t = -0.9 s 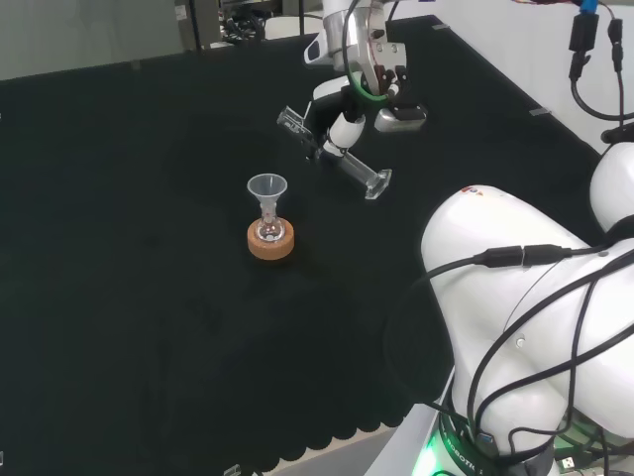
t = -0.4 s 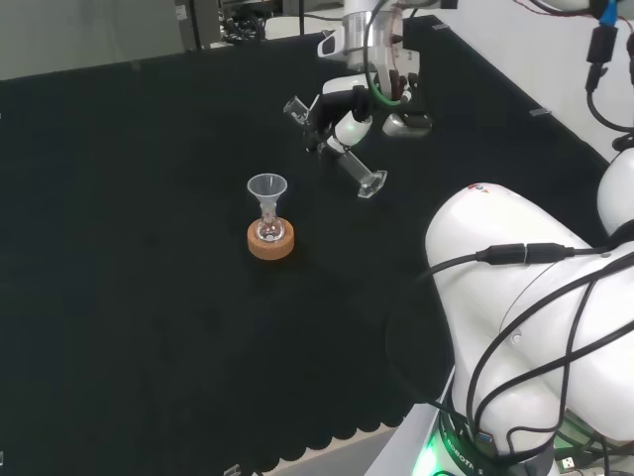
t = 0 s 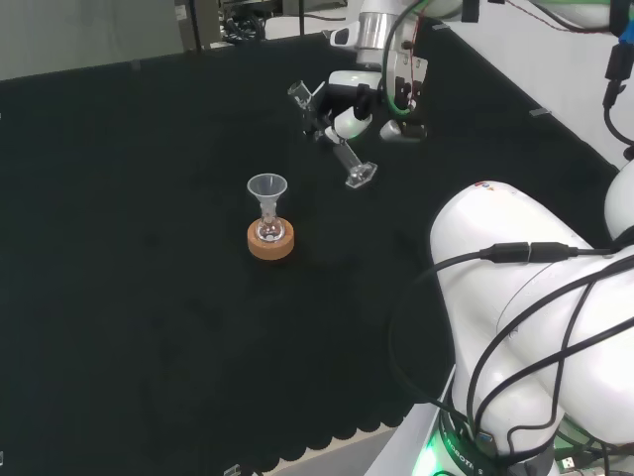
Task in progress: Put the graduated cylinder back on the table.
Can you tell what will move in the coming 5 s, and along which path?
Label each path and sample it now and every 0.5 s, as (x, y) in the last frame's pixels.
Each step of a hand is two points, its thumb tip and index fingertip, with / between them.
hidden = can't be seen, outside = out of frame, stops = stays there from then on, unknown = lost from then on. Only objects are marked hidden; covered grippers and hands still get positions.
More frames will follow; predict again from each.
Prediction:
clear glass graduated cylinder: (330, 134) (319, 127) (316, 129) (313, 132) (315, 137) (317, 141) (319, 140) stops
white and black robot hand: (318, 138)/(305, 113) (307, 132)/(297, 106) (304, 132)/(298, 107) (301, 134)/(295, 112) (303, 140)/(298, 118) (305, 144)/(300, 122) (307, 144)/(302, 123) (309, 144)/(303, 120) (310, 140)/(307, 109) (312, 132)/(317, 92) (325, 117)/(332, 72)

